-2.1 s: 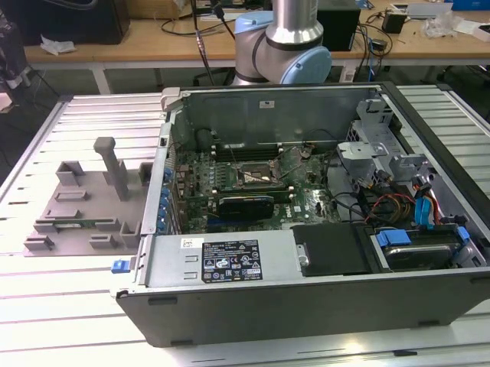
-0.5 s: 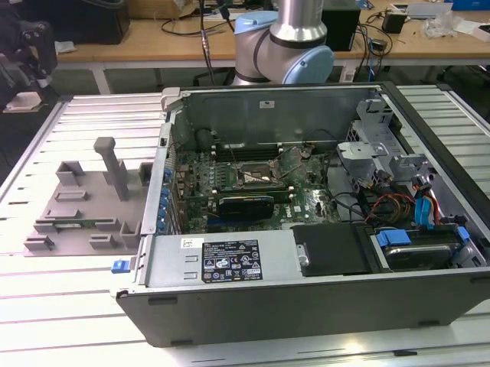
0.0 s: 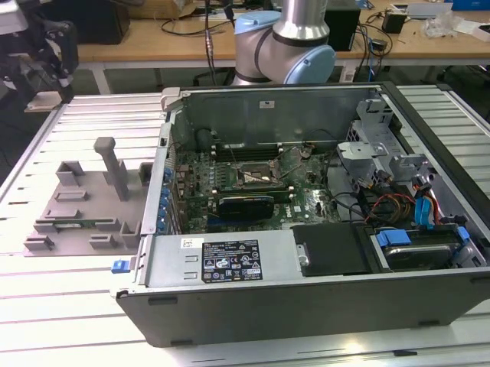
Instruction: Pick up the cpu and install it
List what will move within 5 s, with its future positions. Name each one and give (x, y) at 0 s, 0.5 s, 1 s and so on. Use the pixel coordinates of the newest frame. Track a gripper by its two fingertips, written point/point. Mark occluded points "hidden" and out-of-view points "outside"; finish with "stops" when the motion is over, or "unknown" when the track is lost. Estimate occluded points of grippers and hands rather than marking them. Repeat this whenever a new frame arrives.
silver square CPU: (44, 102) (64, 101) (80, 100) (87, 100) (102, 99) (116, 99) (132, 98) (155, 97) (174, 96) (191, 96) (209, 95)
gripper: (65, 98)/(33, 99) (84, 98)/(52, 99) (100, 98)/(68, 99) (110, 98)/(78, 98) (124, 97)/(92, 98) (138, 97)/(106, 98) (156, 97)/(124, 98) (178, 97)/(147, 97) (196, 96)/(164, 97) (213, 96)/(182, 97) (225, 96)/(194, 97)

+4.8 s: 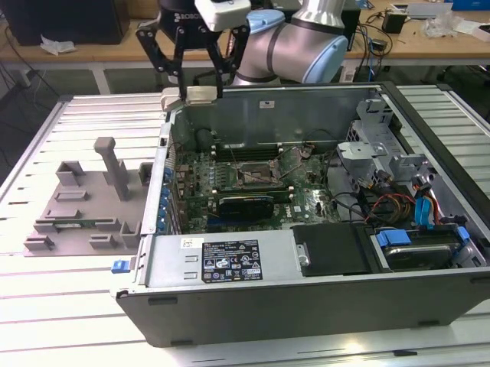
silver square CPU: (201, 96) (221, 95) (235, 97) (240, 103) (244, 109) (247, 115) (248, 121) (249, 126) (250, 131) (253, 136) (256, 140)
gripper: (221, 96)/(190, 97) (239, 96)/(208, 97) (254, 96)/(223, 96) (255, 97)/(224, 98) (260, 106)/(230, 107) (264, 116)/(235, 117) (266, 124)/(238, 124) (265, 127)/(238, 128) (264, 132)/(238, 132) (265, 135)/(240, 136) (269, 141)/(245, 142)

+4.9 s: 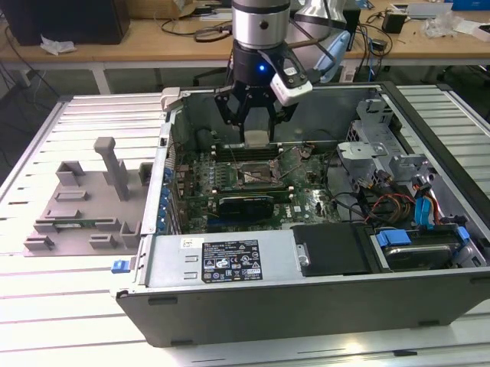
silver square CPU: (256, 139) (256, 144) (256, 148) (256, 148) stops
gripper: (269, 140)/(245, 141) (268, 148)/(245, 149) (268, 148)/(245, 149) (268, 148)/(245, 149) (268, 148)/(245, 149) (269, 149)/(245, 148) (269, 150)/(245, 148) (269, 151)/(246, 147) (268, 153)/(247, 146) stops

